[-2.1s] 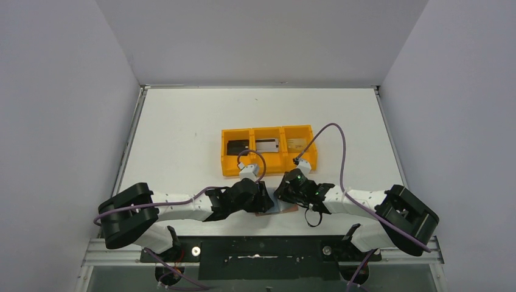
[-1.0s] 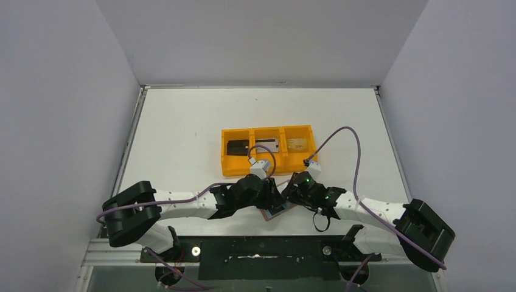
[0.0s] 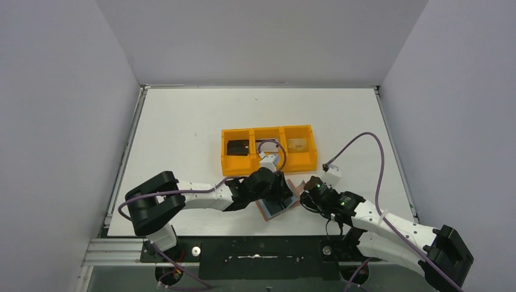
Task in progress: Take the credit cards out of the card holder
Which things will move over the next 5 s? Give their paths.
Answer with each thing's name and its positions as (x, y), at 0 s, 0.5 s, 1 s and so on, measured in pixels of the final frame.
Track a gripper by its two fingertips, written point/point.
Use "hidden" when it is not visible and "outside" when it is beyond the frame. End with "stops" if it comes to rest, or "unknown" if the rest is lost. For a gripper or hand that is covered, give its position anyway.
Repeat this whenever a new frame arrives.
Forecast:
brown card holder: (277, 200) (277, 201) (277, 201) (275, 202) (263, 205) (263, 206) (262, 205) stops
black credit card: (285, 197) (285, 197) (285, 197) (283, 199) (272, 206) (272, 206) (271, 205) stops
robot's left gripper: (287, 193)/(292, 193) (285, 196)/(293, 197) (278, 196)/(285, 197) (264, 197)/(272, 197) (253, 191)/(265, 191) (241, 186)/(254, 185) (246, 190)/(260, 190) (254, 193)/(267, 193) (263, 198)/(272, 198) stops
robot's right gripper: (302, 196)/(307, 198) (299, 191)/(307, 194) (294, 190)/(300, 191) (291, 195)/(295, 196) (284, 200)/(291, 202) (282, 187)/(292, 190) (279, 200)/(281, 201) (279, 199)/(279, 199) (279, 199)/(279, 199) (279, 199)/(279, 199) (279, 203)/(282, 203)

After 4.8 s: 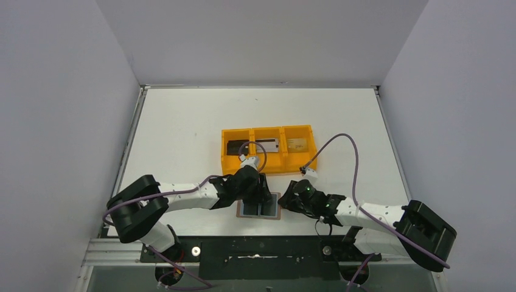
black credit card: (268, 206) (266, 205) (264, 205) (264, 205) (264, 205) (261, 204) stops
robot's left gripper: (262, 198)/(271, 197) (260, 197)/(269, 197) (256, 197)/(265, 197) (252, 195)/(261, 195) (250, 197)/(259, 197) (250, 198)/(260, 198) (250, 202)/(259, 201) (253, 203)/(262, 202) (254, 204)/(255, 204) stops
robot's right gripper: (279, 202)/(282, 203) (277, 203)/(281, 204) (275, 202)/(276, 202) (276, 200)/(281, 200) (271, 201)/(272, 202) stops

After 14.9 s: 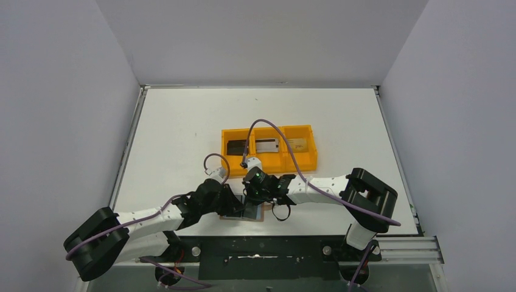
black credit card: (250, 207) (251, 207) (250, 207) (246, 205) (244, 204) (242, 202) (240, 197) (243, 190) (245, 187) stops
robot's left gripper: (244, 207)/(244, 207) (246, 207)/(246, 207) (246, 207)/(246, 207) (245, 204)/(245, 204) (240, 201)/(240, 201) (237, 199)/(237, 199) (235, 194)/(235, 194) (237, 186)/(237, 186) stops
robot's right gripper: (248, 199)/(248, 199) (249, 199)/(249, 199) (249, 200)/(249, 200) (251, 198)/(251, 198) (251, 198)/(252, 198) (249, 199)/(254, 196) (245, 192)/(254, 190) (247, 190)/(256, 190) (245, 185)/(251, 185) (247, 185)/(250, 185) (250, 184)/(250, 184)

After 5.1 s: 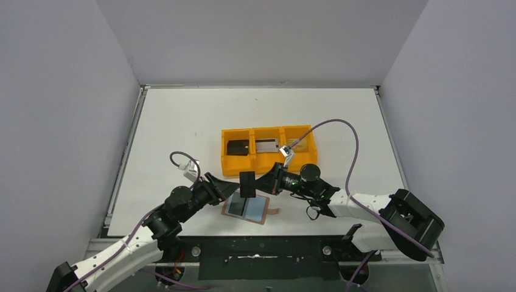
black credit card: (248, 185) (256, 171) (248, 149) (240, 148) hidden hidden hidden hidden hidden hidden (237, 148)
robot's left gripper: (234, 186)/(239, 184) (212, 186)/(229, 180) (182, 174)/(201, 164) (174, 168)/(194, 160) (164, 166)/(185, 156) (162, 167)/(183, 156) (162, 167)/(182, 156) (162, 167)/(183, 156) (163, 167)/(183, 156) (163, 168)/(184, 157) (189, 168)/(206, 162)
robot's right gripper: (250, 184)/(250, 184) (258, 171)/(258, 171) (250, 152)/(250, 152) (238, 151)/(238, 151) (234, 142)/(234, 142) (235, 144)/(235, 144) (236, 144)/(236, 143) (237, 148)/(237, 145) (238, 149)/(239, 142) (233, 145)/(237, 136) (246, 167)/(254, 165)

